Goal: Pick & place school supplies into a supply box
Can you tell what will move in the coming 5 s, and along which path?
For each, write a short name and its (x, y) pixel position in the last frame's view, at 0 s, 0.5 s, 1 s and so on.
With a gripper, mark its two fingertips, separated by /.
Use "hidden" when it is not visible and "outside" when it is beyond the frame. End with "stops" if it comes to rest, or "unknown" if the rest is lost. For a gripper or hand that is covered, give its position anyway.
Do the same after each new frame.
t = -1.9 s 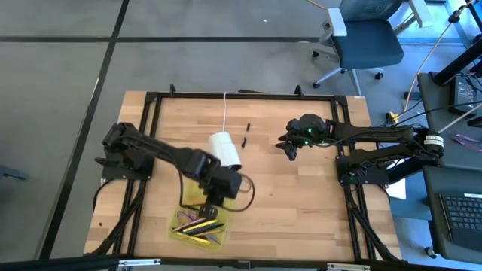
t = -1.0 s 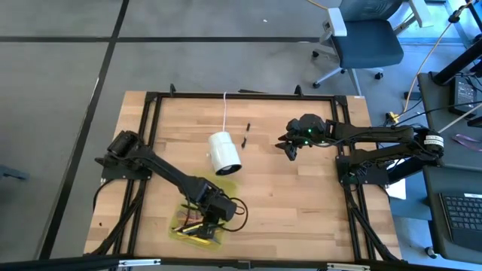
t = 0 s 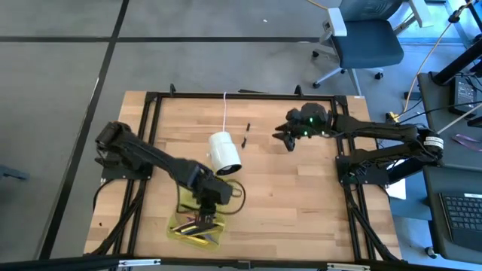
black and silver pen: (246, 135) (246, 135) (246, 135) (246, 135) (246, 135) (250, 135) (257, 135) (264, 136) (271, 137) (249, 156) (221, 185)
robot's left gripper: (214, 210)/(213, 214) (217, 161)/(217, 164) (214, 142)/(215, 145) (215, 143)/(216, 147) (215, 147)/(216, 149) (215, 147)/(216, 149) (215, 147)/(216, 149) (215, 147)/(216, 150) (211, 150)/(212, 153) (200, 161)/(201, 164) (189, 172)/(189, 176)
robot's right gripper: (272, 135)/(275, 130) (265, 111)/(268, 105) (255, 112)/(260, 108) (247, 126)/(252, 123) (247, 128)/(253, 125) (246, 132)/(251, 129) (253, 132)/(255, 130) (255, 131)/(256, 130) (260, 135)/(260, 134) (244, 155)/(245, 154) (214, 181)/(214, 180)

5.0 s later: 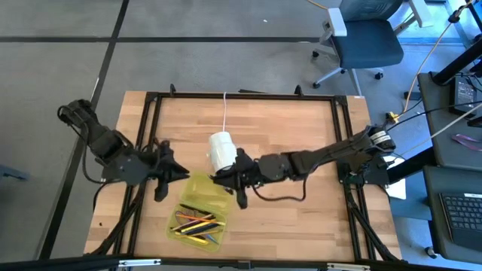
black and silver pen: (221, 185) (213, 188) (211, 182) (211, 181) (210, 186) (209, 191) (207, 200) (204, 213) (201, 224) stops
robot's left gripper: (189, 172)/(189, 176) (206, 200)/(204, 205) (218, 197)/(216, 204) (222, 188)/(220, 195) (219, 188)/(218, 194) (218, 193)/(218, 194) (204, 210)/(204, 212) (185, 226)/(185, 227) (184, 228)/(183, 231) (177, 222)/(177, 225) (163, 205)/(164, 209)
robot's right gripper: (214, 181)/(214, 180) (208, 186)/(208, 184) (208, 175)/(208, 173) (208, 174)/(208, 173) (204, 179)/(205, 177) (204, 188)/(204, 184) (217, 197)/(218, 189) (226, 192)/(229, 186) (231, 195)/(234, 190) (244, 204)/(247, 197) (242, 209)/(244, 202)

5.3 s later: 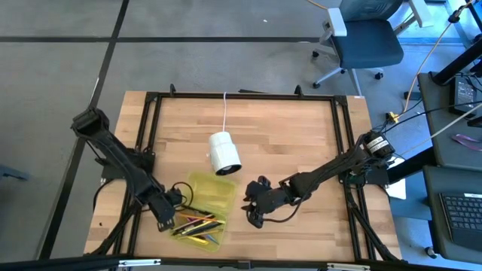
robot's left gripper: (168, 215)/(169, 218) (176, 224)/(177, 227) (177, 223)/(178, 226) (177, 223)/(178, 226) (177, 223)/(178, 226) (177, 223)/(178, 226) (177, 223)/(178, 226) (177, 222)/(178, 226) (177, 222)/(178, 225) (171, 223)/(172, 226) (173, 223)/(173, 226)
robot's right gripper: (242, 208)/(244, 202) (249, 204)/(250, 197) (245, 203)/(246, 195) (246, 205)/(247, 187) (241, 205)/(244, 189) (239, 203)/(243, 187) (237, 201)/(240, 185) (234, 200)/(236, 184) (231, 203)/(229, 186) (231, 209)/(229, 192) (230, 217)/(229, 200)

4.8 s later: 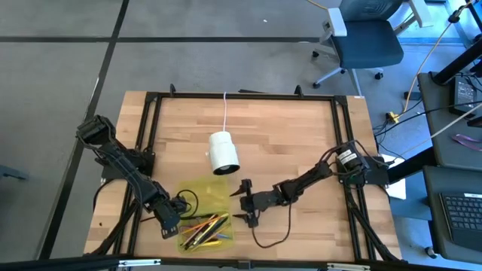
yellow-green supply box: (205, 214) (200, 223) (199, 224) (200, 221) (199, 221) (195, 224) (192, 226) (190, 228) (188, 230) (186, 232) (184, 234)
black and silver pen: (203, 229) (197, 239) (196, 240) (198, 237) (198, 237) (194, 239) (191, 240) (187, 241) (184, 242) (180, 246) (176, 250)
orange pencil: (205, 224) (197, 230) (197, 230) (200, 227) (199, 227) (196, 228) (194, 230) (192, 230) (190, 230) (188, 234) (186, 238)
robot's left gripper: (172, 223)/(172, 226) (171, 224)/(172, 228) (170, 226)/(171, 229) (170, 225)/(170, 228) (168, 225)/(169, 228) (166, 224)/(166, 225) (166, 224)/(166, 225) (170, 224)/(170, 224) (170, 219)/(170, 219) (173, 216)/(173, 216) (174, 215)/(174, 215)
robot's right gripper: (232, 214)/(230, 196) (225, 232)/(222, 214) (226, 231)/(223, 213) (224, 226)/(220, 208) (224, 223)/(220, 205) (223, 219)/(219, 204) (223, 218)/(218, 204) (223, 217)/(217, 204) (216, 212)/(211, 202) (207, 216)/(204, 205) (206, 222)/(201, 210)

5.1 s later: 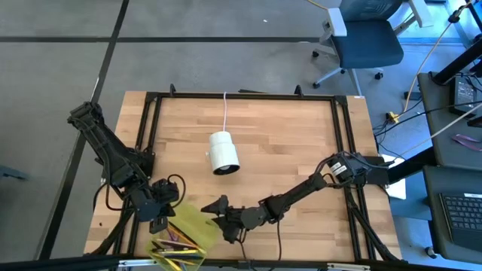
yellow-green supply box: (184, 235) (184, 230) (184, 226) (185, 221) (182, 219) (180, 216) (178, 216) stops
black and silver pen: (175, 251) (175, 243) (175, 235) (175, 227) stops
orange pencil: (186, 239) (186, 232) (186, 226) (185, 220) (186, 216) (187, 212) (184, 212) (180, 212) (180, 212) (179, 213) hidden
robot's left gripper: (174, 215)/(174, 215) (184, 213)/(184, 213) (194, 202)/(194, 202) (204, 198)/(204, 198) (202, 201)/(202, 201) (199, 196)/(199, 196) (195, 188)/(195, 188) (194, 189)/(194, 189) (194, 203)/(194, 203) (196, 209)/(196, 209) (194, 212)/(194, 212)
robot's right gripper: (206, 222)/(201, 210) (205, 221)/(201, 210) (205, 218)/(200, 207) (205, 214)/(201, 202) (203, 213)/(200, 201) (201, 212)/(200, 199) (195, 216)/(191, 201) (191, 214)/(184, 197) (192, 217)/(185, 200) (190, 213)/(184, 195) (190, 213)/(184, 195)

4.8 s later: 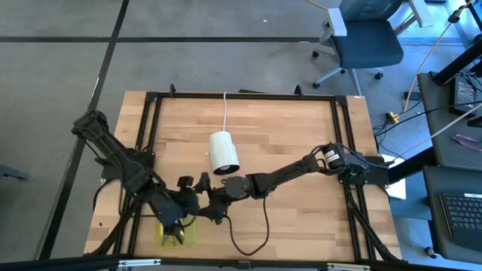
yellow-green supply box: (175, 218) (175, 218) (173, 218) (172, 218) (172, 218) (172, 211) (174, 205) stops
black and silver pen: (172, 225) hidden hidden hidden hidden hidden hidden hidden (175, 205) stops
robot's left gripper: (197, 212)/(197, 212) (184, 212)/(184, 212) (171, 216)/(171, 216) (168, 218)/(168, 218) (166, 217)/(166, 217) (166, 210)/(166, 210) (171, 200)/(171, 200) (171, 200)/(171, 200) (186, 193)/(186, 193) (182, 173)/(182, 173) (184, 163)/(184, 163)
robot's right gripper: (190, 213)/(183, 195) (189, 208)/(184, 190) (188, 204)/(186, 184) (192, 213)/(193, 192) (192, 214)/(194, 193) (193, 216)/(194, 195) (195, 216)/(195, 195) (198, 216)/(198, 196) (236, 208)/(234, 187) (267, 210)/(260, 191) (284, 194)/(276, 177)

